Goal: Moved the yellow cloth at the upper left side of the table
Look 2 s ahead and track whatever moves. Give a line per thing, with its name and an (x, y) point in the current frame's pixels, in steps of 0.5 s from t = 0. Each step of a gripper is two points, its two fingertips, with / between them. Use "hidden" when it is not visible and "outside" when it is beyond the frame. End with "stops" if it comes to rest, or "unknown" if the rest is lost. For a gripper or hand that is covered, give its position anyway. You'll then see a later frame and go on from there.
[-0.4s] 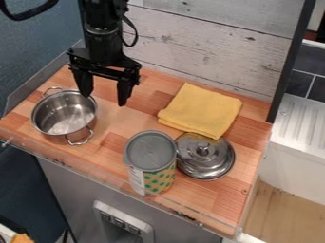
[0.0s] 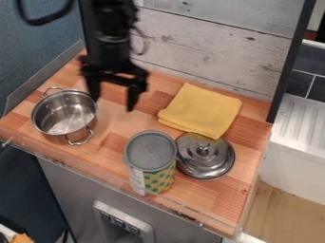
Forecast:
yellow cloth: (200, 111) (199, 110) (196, 108) (174, 97) (148, 86)
black robot gripper: (95, 102)/(129, 112) (170, 99)/(203, 112) (191, 110)/(221, 123) (169, 99)/(197, 110) (145, 87)/(169, 99)

